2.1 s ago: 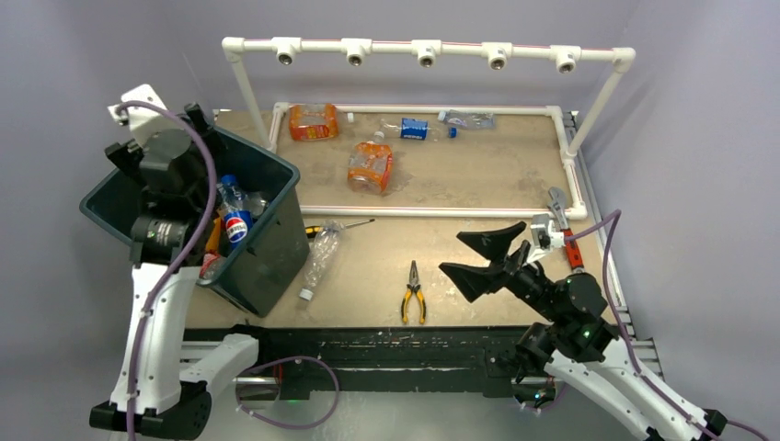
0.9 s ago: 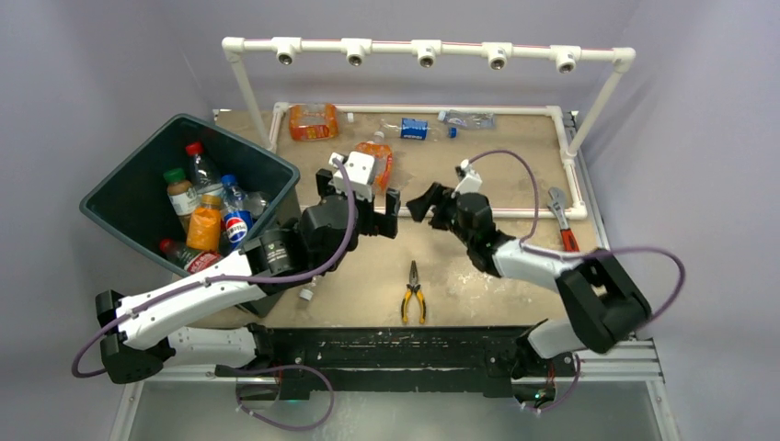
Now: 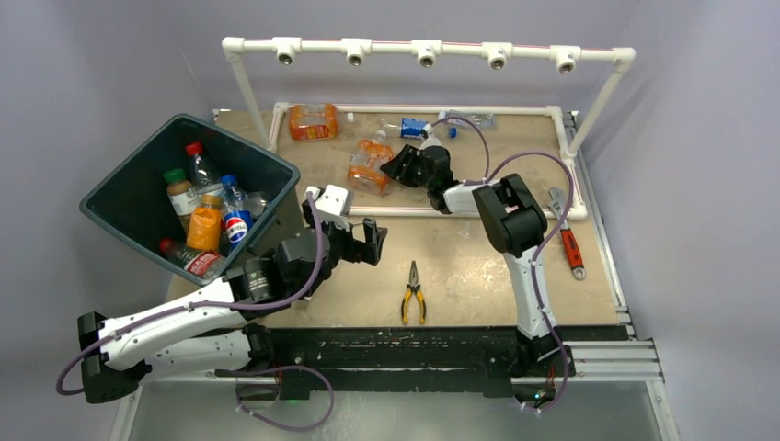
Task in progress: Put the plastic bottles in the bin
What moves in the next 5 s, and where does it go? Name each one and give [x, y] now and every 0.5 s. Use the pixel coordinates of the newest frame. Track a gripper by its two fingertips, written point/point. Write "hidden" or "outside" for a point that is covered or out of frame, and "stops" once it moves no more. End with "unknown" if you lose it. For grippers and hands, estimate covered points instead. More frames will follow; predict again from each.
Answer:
crushed orange-label bottle: [370, 164] [370, 173] [394, 188] [416, 238] [418, 253] [419, 266] [420, 265] [419, 256] [401, 219] [393, 210] [385, 195]
robot's left gripper: [346, 215]/[385, 228] [343, 218]/[381, 228] [342, 212]/[380, 216] [371, 210]/[405, 209] [399, 212]/[425, 217] [400, 210]/[427, 214] [413, 215]/[423, 217] [417, 207]/[428, 210] [399, 169]/[409, 178] [402, 167]/[411, 179] [389, 129]/[402, 140]
robot's right gripper: [382, 167]/[393, 171] [390, 175]/[391, 175] [418, 187]/[419, 187] [445, 237]/[446, 236] [445, 253]/[445, 252] [446, 256]/[446, 255] [446, 256]/[447, 255] [437, 269]/[454, 248] [439, 276]/[451, 253] [443, 272]/[440, 250] [445, 265]/[444, 239]

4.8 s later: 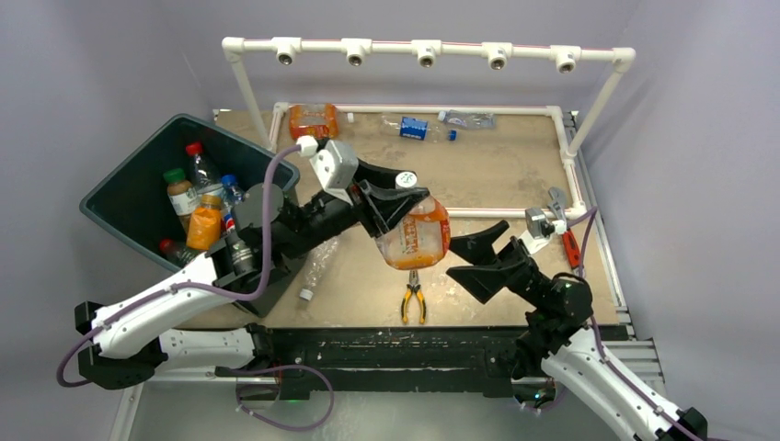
crushed orange-label bottle: [412, 228] [330, 126] [272, 111] [231, 109] [221, 143] [224, 162] [229, 174] [238, 179] [248, 179] [249, 180] [207, 171]
robot's left gripper: [417, 174]/[427, 187] [314, 62]/[335, 66] [248, 37]/[270, 35] [212, 45]/[231, 41] [184, 108]/[197, 102] [168, 145]/[207, 118] [174, 139]/[199, 124] [185, 155]/[216, 139] [161, 135]/[207, 105] [216, 134]/[256, 120] [209, 128]/[223, 123]
robot's right gripper: [448, 268]/[442, 241] [439, 261]/[447, 240] [439, 259]/[451, 245] stops

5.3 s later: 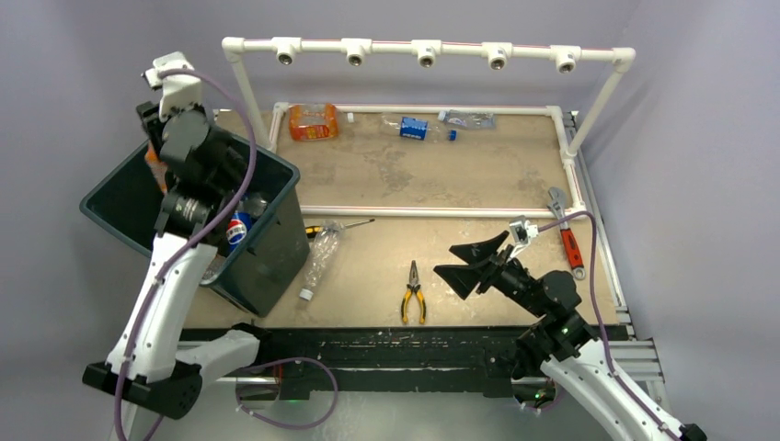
crushed orange-label bottle: [180, 164] [179, 206] [206, 216] stops
robot's left gripper: [147, 121]/[164, 115] [151, 163]/[166, 158] [129, 106]/[183, 77] [315, 100]/[365, 100] [381, 179]/[427, 197] [362, 212]/[404, 227] [350, 220]/[392, 231] [354, 224]/[395, 233] stops
robot's right gripper: [436, 266]/[450, 247] [437, 270]/[450, 247] [433, 269]/[448, 249] [430, 257]/[449, 241] [433, 241]/[458, 239] [454, 172]/[476, 190] [451, 131]/[463, 152] [458, 120]/[464, 142] [472, 106]/[473, 124] [467, 105]/[468, 120] [465, 124]/[465, 125]

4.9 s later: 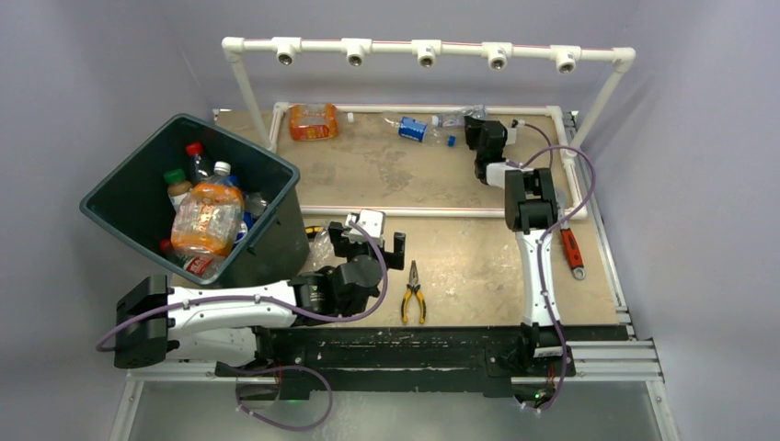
clear bottle with purple label: [461, 117] [461, 141] [446, 169] [439, 199] [448, 226] [444, 248] [422, 211] [399, 173] [297, 133] [191, 93] [263, 55]
red-handled adjustable wrench: [567, 233] [567, 235] [567, 258] stops
robot's left gripper: [357, 225]/[399, 232] [354, 227]/[395, 232] [353, 227]/[392, 229] [367, 219]/[402, 223] [399, 217]/[430, 245] [423, 243]/[442, 285] [442, 270]/[452, 293] [403, 203]/[420, 219] [201, 159]/[229, 155] [211, 145]/[240, 143] [298, 76]/[327, 78]
robot's right gripper: [465, 119]/[465, 122] [467, 141]/[467, 142] [454, 167]/[454, 168] [444, 194]/[444, 194] [452, 220]/[452, 219] [446, 241]/[446, 240] [447, 244]/[447, 243] [453, 249]/[461, 216] [445, 233]/[461, 212] [439, 227]/[454, 209] [436, 224]/[451, 207]

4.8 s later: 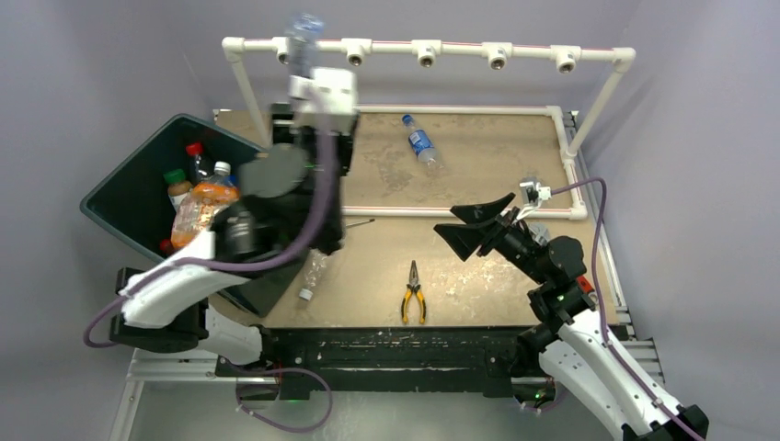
crushed orange-label bottle: [208, 216] [208, 216] [213, 219] [213, 219] [213, 219] [213, 219] [213, 219] [213, 219] [215, 224] [229, 231] [238, 234]
clear bottle with purple label: [302, 63] [183, 37] [209, 162] [205, 188] [207, 191] [207, 191] [207, 191] [207, 194] [215, 199] [228, 201] [238, 201]
blue-label Pepsi bottle: [422, 144] [422, 144] [422, 144] [422, 144] [422, 144] [422, 144] [422, 144] [423, 150] [412, 177] [418, 185] [418, 195]
clear unlabelled bottle with white cap: [321, 258] [321, 258] [321, 258] [321, 258] [321, 258] [321, 258] [321, 258] [321, 258] [322, 258] [335, 263] [340, 264]
robot's left gripper: [294, 114]/[325, 117] [191, 95]/[217, 89] [172, 137]/[222, 121] [271, 131]/[321, 127] [294, 163]/[339, 164] [289, 171]/[334, 173] [290, 171]/[335, 172] [288, 173]/[330, 172] [294, 172]/[330, 167] [299, 162]/[334, 157] [243, 124]/[282, 124]
robot's right gripper: [437, 224]/[451, 207] [436, 225]/[451, 208] [438, 228]/[453, 210] [426, 200]/[453, 204] [415, 151]/[448, 151] [418, 164]/[449, 159] [414, 162]/[442, 157] [419, 167]/[439, 164] [408, 195]/[429, 192] [420, 218]/[439, 213] [419, 224]/[435, 213]

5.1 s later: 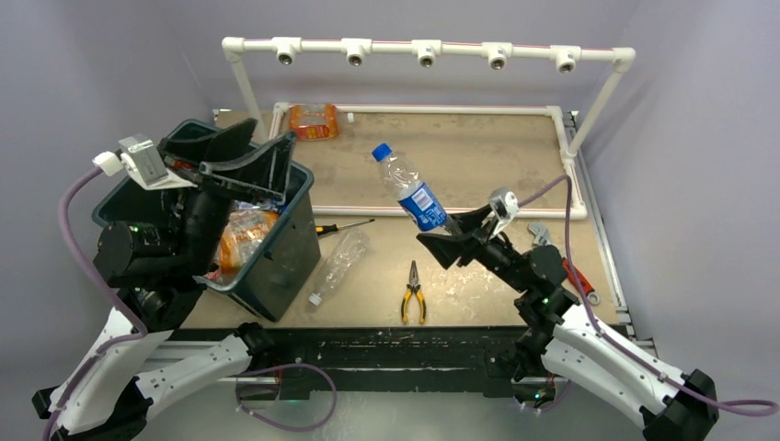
blue-label Pepsi bottle: [417, 199] [429, 214] [428, 208] [422, 207] [410, 194] [351, 164] [274, 136] [246, 174] [238, 197] [239, 210] [239, 227]
robot's left gripper: [259, 116]/[296, 129] [381, 130]/[407, 153] [396, 143]/[412, 170] [408, 153]/[418, 168] [407, 152]/[413, 160] [281, 54]/[297, 58] [242, 66]/[262, 66] [217, 117]/[236, 116] [200, 160]/[256, 154] [133, 142]/[198, 124] [182, 119]/[246, 112]
robot's right gripper: [420, 233]/[432, 216] [429, 251]/[435, 226] [429, 244]/[434, 221] [424, 246]/[429, 223] [424, 252]/[431, 218] [434, 250]/[447, 212] [435, 249]/[451, 214] [426, 247]/[443, 216] [404, 248]/[422, 226] [395, 259]/[412, 241] [389, 257]/[406, 242]

